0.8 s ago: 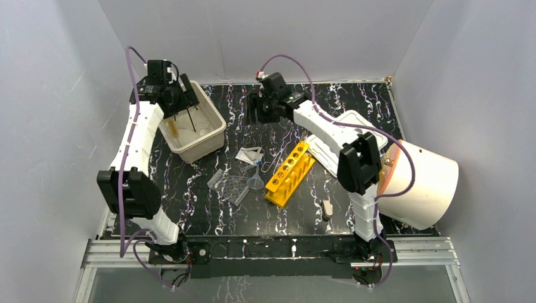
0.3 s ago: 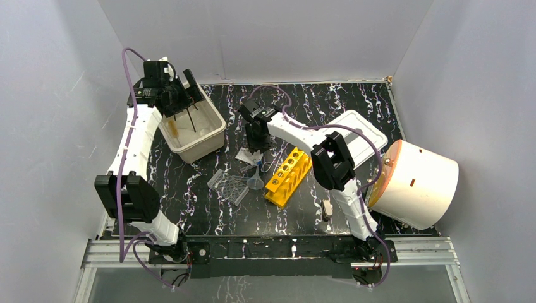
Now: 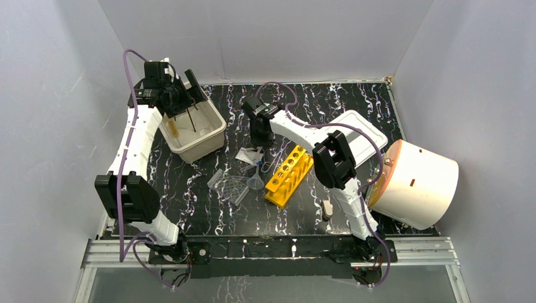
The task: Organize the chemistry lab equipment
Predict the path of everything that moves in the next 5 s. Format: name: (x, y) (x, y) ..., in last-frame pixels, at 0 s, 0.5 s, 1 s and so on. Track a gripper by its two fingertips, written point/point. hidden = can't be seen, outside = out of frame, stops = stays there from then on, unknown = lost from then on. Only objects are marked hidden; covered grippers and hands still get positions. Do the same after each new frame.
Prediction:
white clay triangle: (251, 153) (252, 152) (253, 148) (255, 143) (253, 124) (247, 117) (232, 114) (200, 115) (184, 123) hidden hidden
robot's left gripper: (184, 110)/(206, 98) (185, 111)/(207, 99) (189, 111)/(210, 99) (193, 111)/(214, 99) (219, 116)/(235, 107) (239, 118)/(245, 113) (243, 116)/(244, 115) (211, 113)/(213, 112) (192, 114)/(194, 113) (183, 125)/(185, 124) (180, 126)/(182, 125)
robot's right gripper: (256, 149)/(264, 148) (255, 148)/(260, 148) (258, 146)/(260, 146) (260, 128)/(261, 128) (257, 113)/(259, 113) (249, 107)/(250, 107) (246, 110)/(248, 109) (247, 105)/(258, 103) (250, 102)/(261, 102) (251, 103)/(262, 103) (250, 107)/(262, 106)

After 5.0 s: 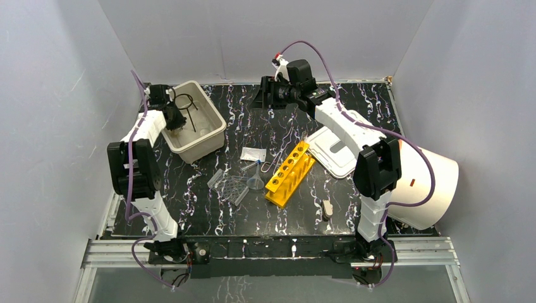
small clear plastic bag: (253, 154) (253, 154) (253, 154) (253, 154) (254, 154) (251, 155) (252, 153) (259, 135) (261, 125) (264, 119) (264, 119)
robot's left gripper: (180, 126)/(183, 124) (177, 129)/(185, 124) (177, 116)/(194, 105) (201, 112)/(220, 105) (200, 103)/(219, 96) (204, 103)/(224, 97) (206, 104)/(226, 98) (208, 107)/(228, 99) (218, 109)/(235, 100) (234, 103)/(245, 102) (259, 110)/(265, 115)
robot's right gripper: (250, 106)/(261, 105) (249, 112)/(262, 110) (249, 141)/(263, 135) (254, 152)/(267, 146) (256, 155)/(267, 148) (262, 151)/(263, 151) (264, 146)/(264, 146) (266, 121)/(266, 121) (262, 103)/(262, 103) (269, 98)/(269, 98) (269, 104)/(269, 104)

